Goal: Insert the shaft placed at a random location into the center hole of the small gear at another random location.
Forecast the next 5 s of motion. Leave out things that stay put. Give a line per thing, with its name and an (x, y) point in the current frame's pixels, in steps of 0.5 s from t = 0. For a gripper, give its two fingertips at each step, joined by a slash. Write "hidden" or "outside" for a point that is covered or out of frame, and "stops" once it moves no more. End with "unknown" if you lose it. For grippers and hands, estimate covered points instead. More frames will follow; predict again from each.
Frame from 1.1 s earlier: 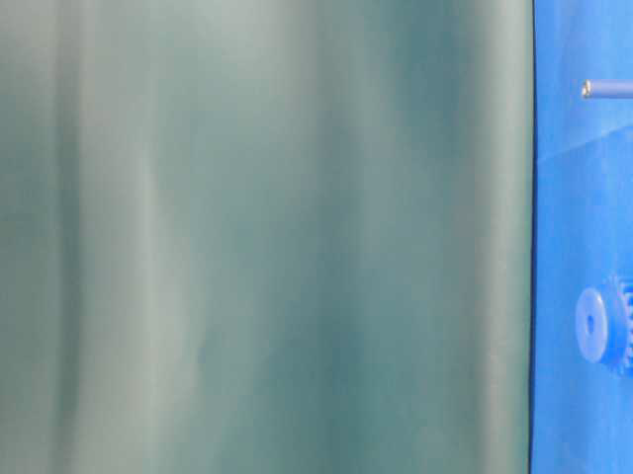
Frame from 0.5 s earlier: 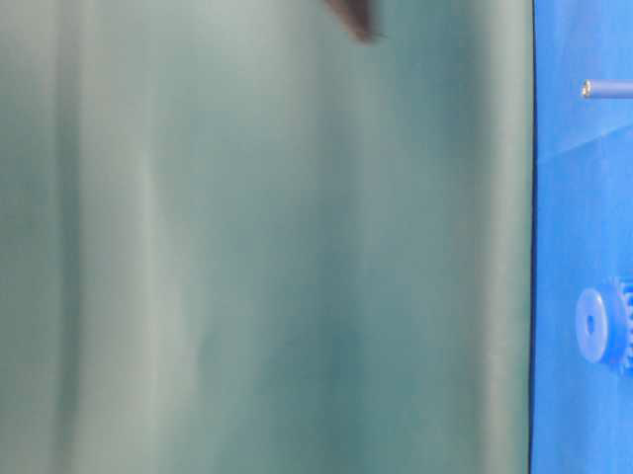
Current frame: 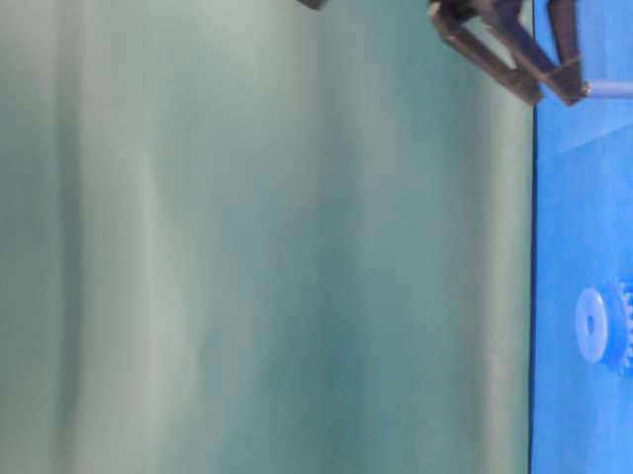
light blue shaft: (622, 89) (622, 89) (617, 91) (594, 119) (561, 186) (528, 253) (522, 296) (534, 323) (564, 323) (595, 321) (611, 320)
black gripper: (574, 100)/(534, 100) (604, 102)/(573, 100) (585, 103)/(574, 104) (562, 132)/(552, 132) (529, 199)/(521, 198) (497, 267)/(490, 264) (491, 310)/(485, 307) (504, 337)/(498, 334) (535, 337)/(529, 334) (567, 336)/(561, 333) (587, 337)/(575, 332)

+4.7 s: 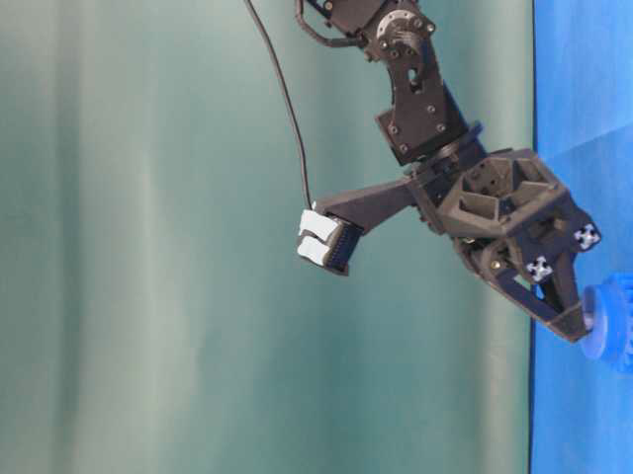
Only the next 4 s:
black gripper: (580, 336)/(574, 333) (592, 338)/(576, 331) (541, 344)/(527, 338) (474, 351)/(466, 346) (455, 248)/(442, 244) (436, 143)/(418, 141) (424, 124)/(409, 125) stops

